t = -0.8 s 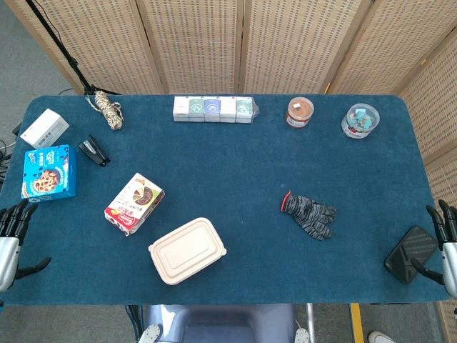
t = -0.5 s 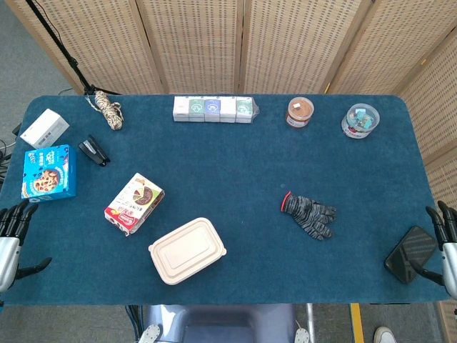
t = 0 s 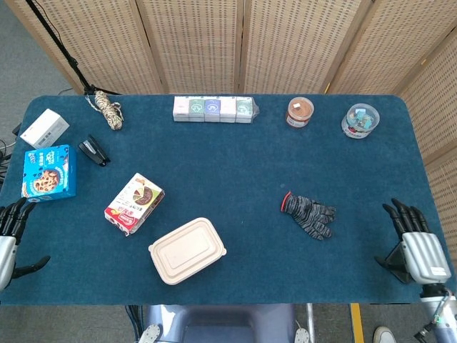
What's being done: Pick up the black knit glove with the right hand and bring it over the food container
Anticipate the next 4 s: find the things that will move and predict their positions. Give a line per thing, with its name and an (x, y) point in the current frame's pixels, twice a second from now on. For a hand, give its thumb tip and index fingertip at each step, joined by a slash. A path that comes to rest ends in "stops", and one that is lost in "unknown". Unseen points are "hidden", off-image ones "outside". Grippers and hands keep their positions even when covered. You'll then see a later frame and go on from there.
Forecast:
black knit glove with red cuff: (309, 214) (309, 214) (309, 214) (308, 215) (303, 212) (286, 208) (254, 217) (240, 221) (234, 224)
left robot hand: (49, 257)/(35, 204) (48, 256)/(33, 202) (48, 254)/(33, 200) (49, 253)/(34, 200) (62, 250)/(53, 197) (105, 239)/(120, 190) (150, 247)/(178, 202) (169, 257)/(201, 214) (178, 260)/(206, 218)
right robot hand: (376, 257)/(383, 205) (327, 246)/(328, 196) (303, 236)/(302, 191) (300, 227)/(299, 196) (297, 221)/(295, 199) (282, 216)/(275, 194) (250, 226)/(241, 201) (236, 231)/(227, 205) (230, 234)/(220, 209)

